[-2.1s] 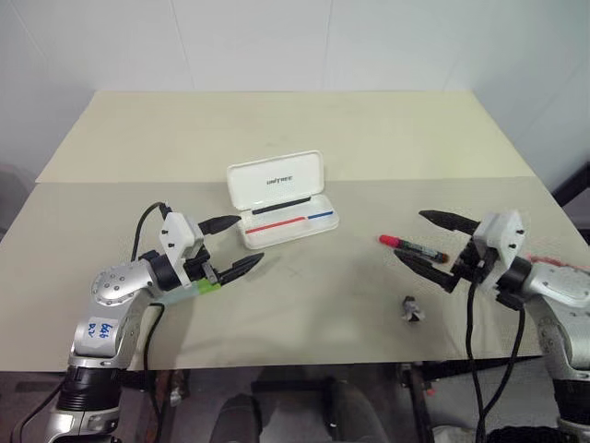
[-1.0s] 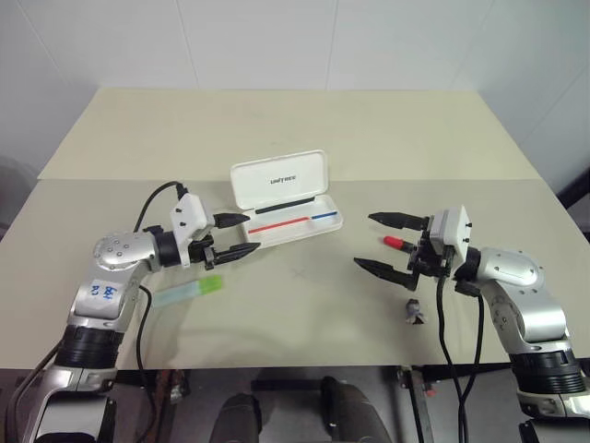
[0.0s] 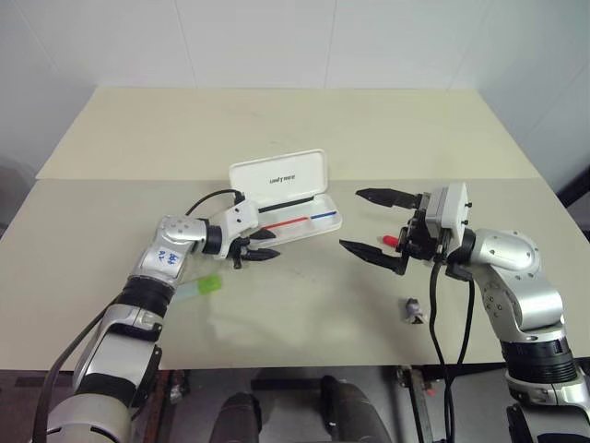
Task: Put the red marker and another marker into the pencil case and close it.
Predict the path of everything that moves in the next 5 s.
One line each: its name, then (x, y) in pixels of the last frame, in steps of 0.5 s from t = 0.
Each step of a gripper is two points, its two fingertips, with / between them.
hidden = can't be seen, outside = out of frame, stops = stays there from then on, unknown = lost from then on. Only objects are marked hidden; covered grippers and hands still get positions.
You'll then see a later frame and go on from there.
white pencil case: (285, 198) (288, 197) (298, 221) (305, 240) (306, 236) (306, 236) (305, 236) (301, 236) stops
red-capped marker: (417, 250) (418, 251) (415, 250) (413, 249) (413, 249) (413, 249) (412, 249) (410, 247) (392, 247) (362, 246) (332, 245)
green-capped pale marker: (187, 291) (188, 291) hidden hidden hidden hidden hidden (177, 296) stops
left gripper: (277, 235)/(281, 253) (278, 234)/(281, 242) (283, 260)/(287, 268) (286, 279)/(290, 292) (286, 268)/(289, 303) (291, 268)/(295, 313) (289, 238)/(297, 288) (257, 230)/(263, 280) (241, 230)/(247, 278) (233, 236)/(240, 282) (226, 242)/(233, 286)
right gripper: (355, 192)/(339, 241) (355, 177)/(337, 229) (357, 185)/(340, 234) (358, 193)/(342, 240) (358, 196)/(342, 242) (366, 201)/(352, 244) (401, 207)/(388, 243) (406, 228)/(396, 255) (386, 240)/(381, 260) (357, 239)/(353, 256) (328, 238)/(325, 251)

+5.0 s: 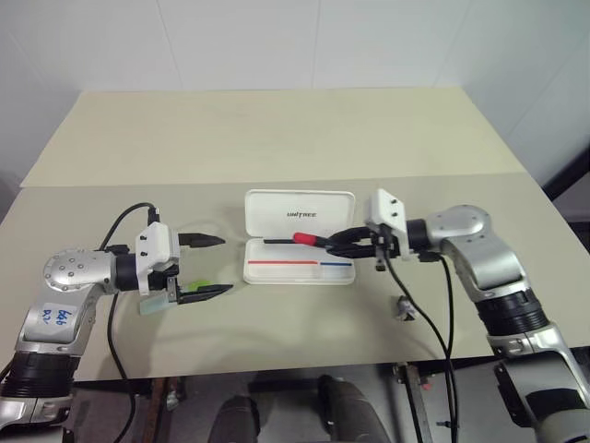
red-capped marker: (332, 245) (308, 249) (300, 250) (299, 246) (297, 246) (299, 246) stops
green-capped pale marker: (175, 297) (173, 299) (173, 299) (175, 299) (171, 301) (200, 294) (228, 286) (255, 279) (269, 276) (284, 273) (289, 272)
left gripper: (226, 242)/(233, 286) (224, 244)/(234, 288) (218, 250)/(230, 294) (189, 267)/(200, 311) (158, 287)/(168, 328) (188, 283)/(195, 315) (218, 279)/(222, 301) (246, 268)/(249, 291) (262, 257)/(265, 288) (278, 245)/(280, 285) (290, 245)/(287, 290)
right gripper: (328, 238)/(325, 251) (303, 235)/(302, 260) (295, 230)/(296, 269) (313, 229)/(317, 279) (360, 236)/(360, 285) (360, 236)/(360, 285) (361, 236)/(360, 285) (363, 238)/(360, 287) (366, 241)/(360, 290) (369, 244)/(360, 293) (377, 252)/(367, 299)

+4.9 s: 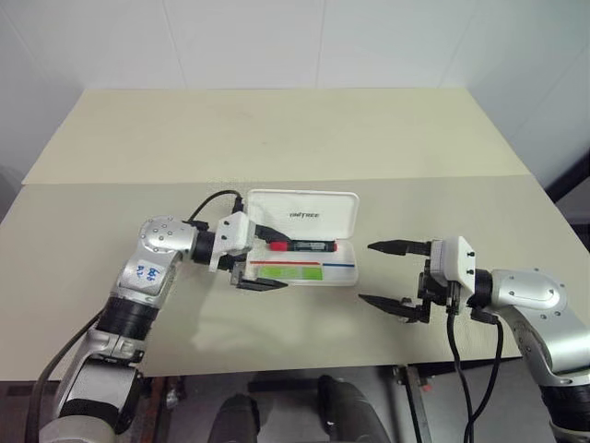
small gray figure eraser: (408, 310) (409, 311) (408, 309) (408, 309) (410, 305) (375, 269) (350, 268) (342, 272) stops
left gripper: (292, 241)/(289, 285) (282, 259)/(278, 310) (281, 262)/(279, 313) (282, 252)/(281, 303) (281, 250)/(281, 300) (277, 248)/(280, 298) (266, 247)/(271, 296) (258, 247)/(263, 285) (248, 247)/(250, 267) (238, 246)/(238, 249) (243, 233)/(243, 236)
right gripper: (367, 246)/(358, 295) (417, 273)/(402, 314) (428, 292)/(400, 319) (424, 298)/(390, 314) (416, 304)/(402, 305) (378, 265)/(369, 273) (351, 262)/(347, 273) (356, 255)/(350, 275) (375, 240)/(366, 271) (395, 224)/(383, 268) (391, 225)/(378, 269)

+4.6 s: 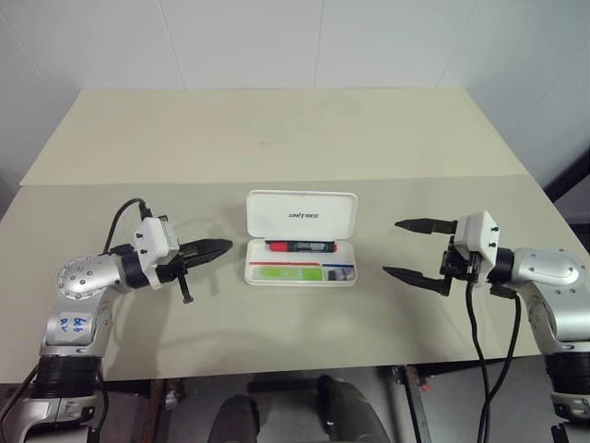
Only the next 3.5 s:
white pencil case: (301, 238) (304, 244) (306, 251) (308, 257) (306, 261) stops
left gripper: (232, 242)/(232, 245) (245, 231)/(245, 234) (258, 221)/(258, 223) (273, 220)/(273, 223) (296, 254)/(296, 257) (300, 264)/(300, 266) (281, 243)/(282, 246) (230, 234)/(247, 277)
right gripper: (395, 223)/(382, 268) (390, 226)/(377, 269) (385, 228)/(372, 270) (383, 231)/(370, 272) (389, 234)/(375, 277) (392, 238)/(375, 280) (382, 234)/(365, 275) (389, 230)/(372, 269)

